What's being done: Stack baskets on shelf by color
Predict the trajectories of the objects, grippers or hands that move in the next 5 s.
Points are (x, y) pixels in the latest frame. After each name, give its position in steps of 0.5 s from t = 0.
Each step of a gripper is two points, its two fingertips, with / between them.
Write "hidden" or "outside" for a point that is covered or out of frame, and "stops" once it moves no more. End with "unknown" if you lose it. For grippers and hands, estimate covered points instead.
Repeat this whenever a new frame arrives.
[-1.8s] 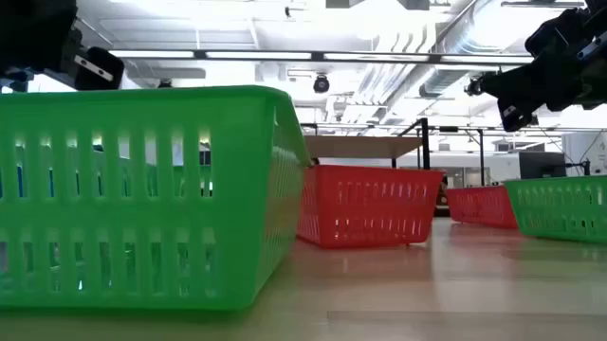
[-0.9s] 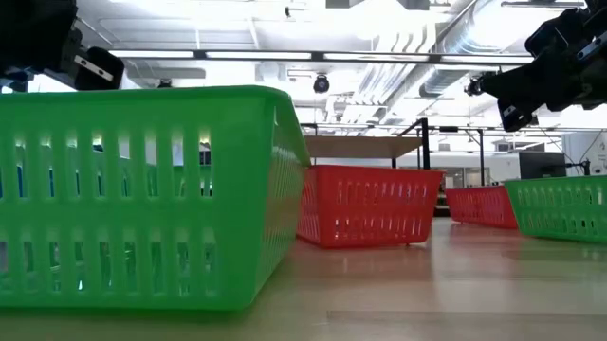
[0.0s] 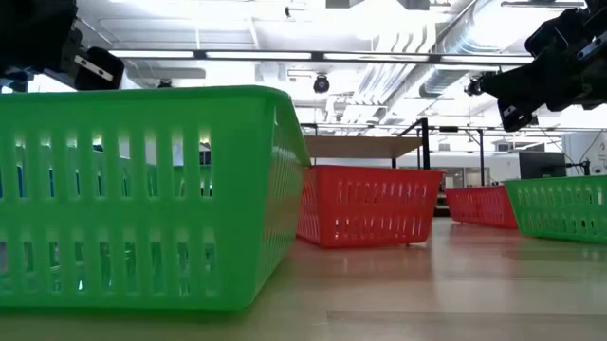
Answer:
robot's right gripper: (482, 88)/(482, 88) (482, 88)/(482, 88) (482, 88)/(482, 88) (482, 88)/(482, 88) (474, 90)/(474, 90) (470, 62)/(470, 62) (472, 50)/(472, 50) (481, 52)/(481, 52) (513, 98)/(513, 98) (506, 119)/(506, 119) (507, 146)/(507, 146)

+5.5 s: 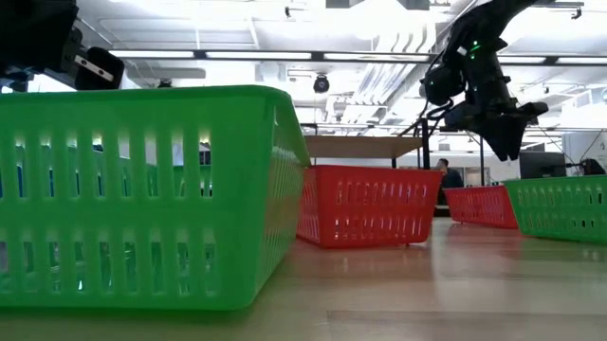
red plastic basket: (489, 207) (489, 207) (489, 207) (489, 207) (491, 207) (493, 201) (494, 174) (496, 147) (490, 115) (475, 80) (460, 48)
robot's right gripper: (505, 161)/(514, 160) (505, 176)/(516, 174) (508, 190)/(519, 188) (509, 199)/(521, 197) (519, 201)/(520, 201) (514, 190)/(514, 190) (507, 156)/(507, 156) (508, 131)/(508, 131) (503, 106)/(503, 106) (489, 77)/(489, 77) (470, 54)/(470, 54)

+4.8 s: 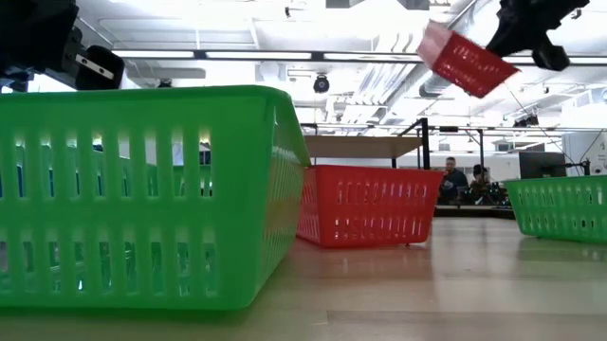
red plastic basket: (465, 60) (452, 30) (412, 15) (385, 13) (371, 42) (366, 77) (365, 106) (365, 129) (367, 144) (370, 154) (371, 167)
robot's right gripper: (476, 62)/(476, 62) (456, 50)/(456, 50) (417, 43)/(417, 43) (379, 22)/(379, 22) (380, 74)/(380, 74) (366, 112)/(366, 112) (368, 136)/(368, 136) (373, 142)/(373, 142) (372, 155)/(372, 155) (375, 163)/(375, 163) (374, 161)/(386, 167)

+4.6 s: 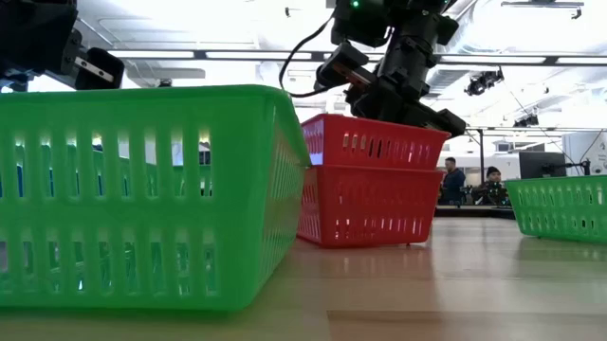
red plastic basket: (371, 156) (371, 170) (371, 183) (372, 197) stops
robot's right gripper: (376, 163)/(377, 164) (374, 158)/(386, 165) (362, 137)/(373, 145) (357, 99)/(366, 106) (398, 93)/(406, 98) (393, 102)/(401, 106) (383, 100)/(392, 105) (382, 101)/(391, 105) (384, 102)/(393, 107) (376, 125)/(398, 136) (379, 177)/(401, 181)

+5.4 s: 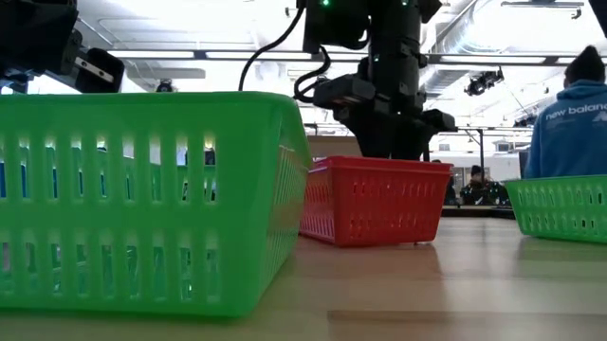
red plastic basket: (372, 197) (373, 197) (380, 197) (387, 182) (373, 70) (367, 49) (369, 60) (371, 102) (373, 116) stops
red plastic basket: (371, 205) (371, 205) (379, 205) (386, 189) (372, 78) (366, 55) (368, 63) (370, 106) (373, 119) stops
robot's right gripper: (379, 188)/(397, 189) (383, 204)/(398, 204) (394, 206)/(395, 206) (401, 173)/(401, 173) (386, 97)/(386, 97) (378, 70)/(378, 70) (381, 74)/(381, 74) (386, 117)/(386, 117) (391, 129)/(391, 129) (391, 131)/(391, 131) (386, 130)/(395, 132)

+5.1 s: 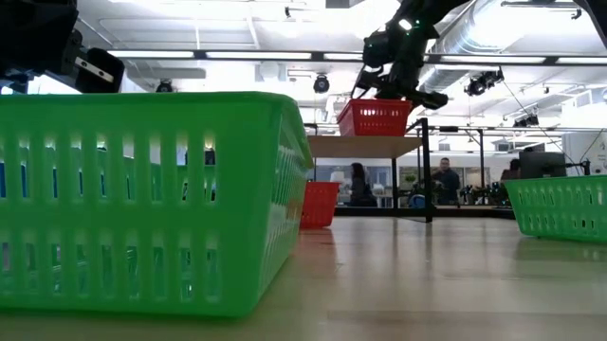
robot's left gripper: (70, 14)/(70, 14) (70, 14)/(70, 14) outside (135, 10)/outside (176, 29)/(175, 18) (216, 67)/(221, 59) (243, 96)/(251, 88) (257, 105)/(266, 96) (256, 97)/(266, 89) (248, 147)/(260, 142) (247, 168)/(260, 164)
robot's right gripper: (386, 130)/(395, 132) (387, 112)/(395, 115) (394, 80)/(402, 84) (399, 35)/(406, 41) (388, 17)/(394, 24) (389, 17)/(394, 24) (389, 15)/(394, 22) (400, 23)/(406, 29) stops

